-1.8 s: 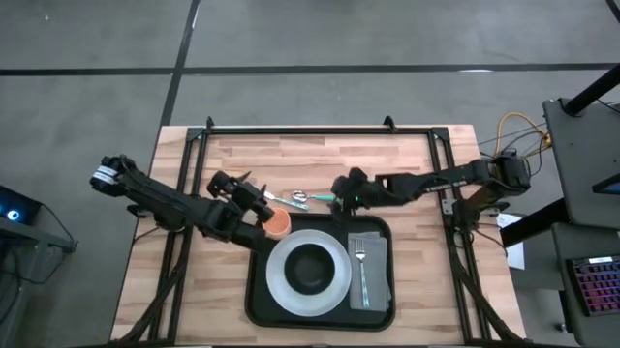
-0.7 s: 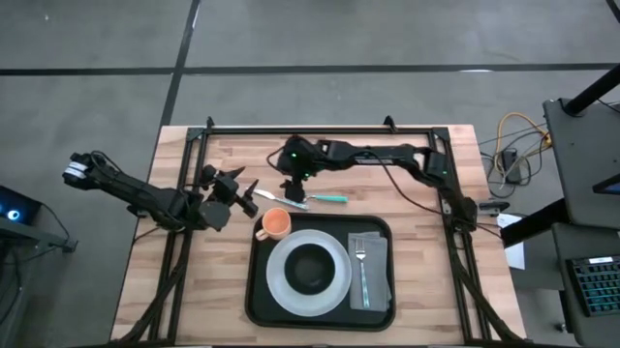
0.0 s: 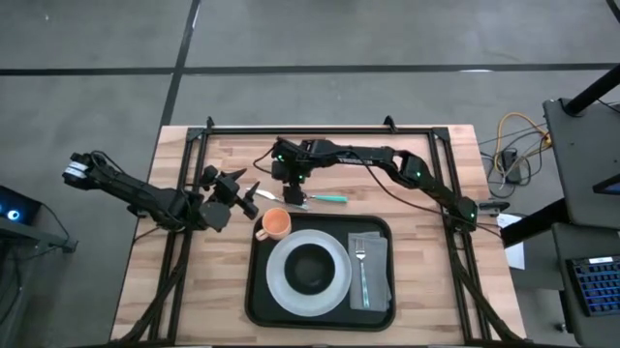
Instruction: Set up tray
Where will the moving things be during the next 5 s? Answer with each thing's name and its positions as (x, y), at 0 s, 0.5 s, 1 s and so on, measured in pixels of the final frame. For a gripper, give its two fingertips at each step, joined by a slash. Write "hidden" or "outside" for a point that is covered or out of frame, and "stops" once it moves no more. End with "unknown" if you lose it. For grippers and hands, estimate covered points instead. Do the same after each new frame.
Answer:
robot's right gripper: (283, 195)/(284, 184) (283, 204)/(282, 194) (281, 207)/(281, 196) (285, 208)/(285, 198) (281, 202)/(281, 192) (280, 195)/(280, 185) (278, 194)/(278, 184) (274, 198)/(275, 187) (273, 204)/(273, 194) stops

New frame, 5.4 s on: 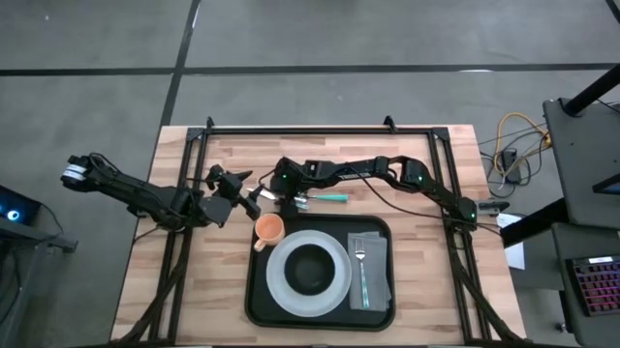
knife with teal handle: (279, 198) hidden hidden hidden (334, 199) (350, 234) (359, 252) (365, 262) (367, 265) stops
robot's left gripper: (252, 171)/(264, 182) (243, 163)/(256, 173) (232, 168)/(244, 178) (225, 164)/(237, 173) (224, 164)/(236, 172) (226, 166)/(237, 175) stops
robot's right gripper: (278, 204)/(278, 195) (280, 200)/(280, 199) (284, 182)/(284, 182) (309, 169)/(310, 169) (338, 203)/(339, 203) (348, 233)/(349, 233) (359, 252)/(359, 252) (363, 263)/(364, 263) (368, 266)/(368, 266) stops

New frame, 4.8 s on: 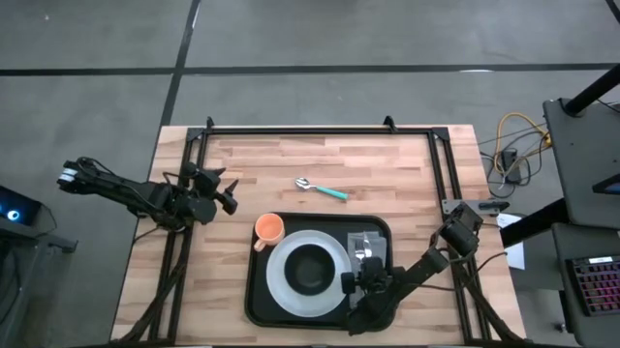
spoon with teal handle: (322, 189) (322, 189) (322, 189) (322, 189) (322, 189) (322, 190) (322, 190) (323, 191) (329, 181) hidden (378, 273)
robot's left gripper: (226, 168)/(237, 178) (226, 169)/(238, 179) (231, 177)/(241, 188) (236, 187)/(243, 200) (237, 189)/(244, 202) (237, 191)/(244, 203) (237, 193)/(245, 206) (238, 195)/(245, 207) (237, 192)/(245, 204) stops
robot's right gripper: (367, 267)/(370, 267) (370, 257)/(376, 256) (338, 203)/(345, 196) (323, 186)/(328, 176) (310, 195)/(313, 185) (313, 191)/(316, 181) (313, 193)/(316, 184) (313, 192)/(313, 191) (322, 178)/(322, 178) (352, 211)/(352, 211) (378, 265)/(378, 265)

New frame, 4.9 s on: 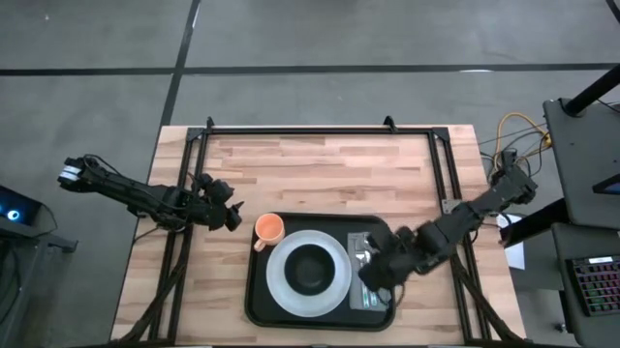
robot's right gripper: (370, 259)/(370, 259) (382, 274)/(382, 273) (382, 273)/(382, 273) (378, 272)/(378, 272) (379, 261)/(379, 261) (375, 262)/(375, 261) (378, 265)/(378, 265) (382, 286)/(382, 285) (386, 294)/(386, 294) (385, 297)/(385, 297) (376, 292)/(376, 292)

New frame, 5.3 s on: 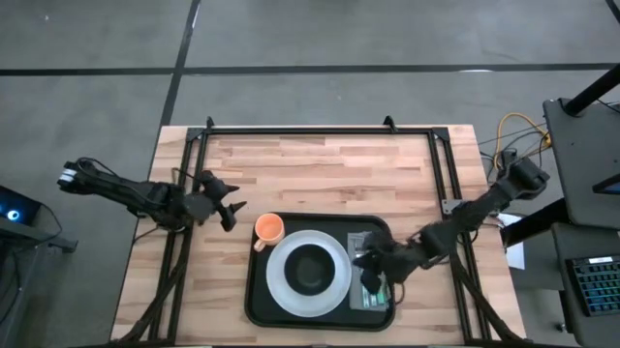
robot's left gripper: (239, 188)/(246, 201) (238, 189)/(241, 204) (243, 201)/(241, 217) (240, 200)/(238, 216) (244, 202)/(242, 218) (243, 202)/(241, 217) (242, 201)/(240, 217) (242, 201)/(240, 216) (243, 201)/(240, 216) (245, 202)/(244, 217) (246, 204)/(246, 218)
robot's right gripper: (353, 266)/(353, 266) (362, 247)/(362, 246) (368, 247)/(368, 247) (368, 245)/(368, 245) (387, 269)/(387, 269) (399, 265)/(399, 265) (410, 256)/(410, 255) (422, 239)/(422, 238) (424, 242)/(424, 242) (420, 247)/(420, 246) (402, 216)/(402, 215)

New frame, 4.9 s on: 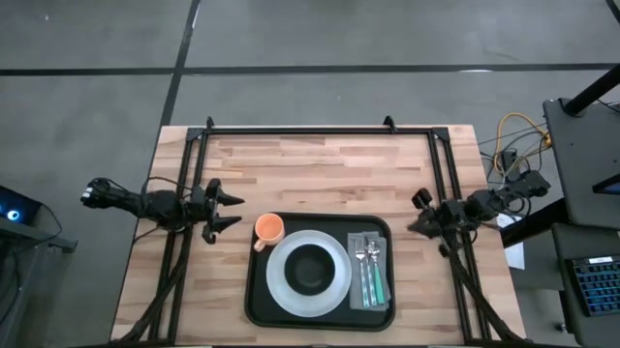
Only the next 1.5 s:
robot's right gripper: (409, 231)/(409, 231) (401, 190)/(401, 190) stops

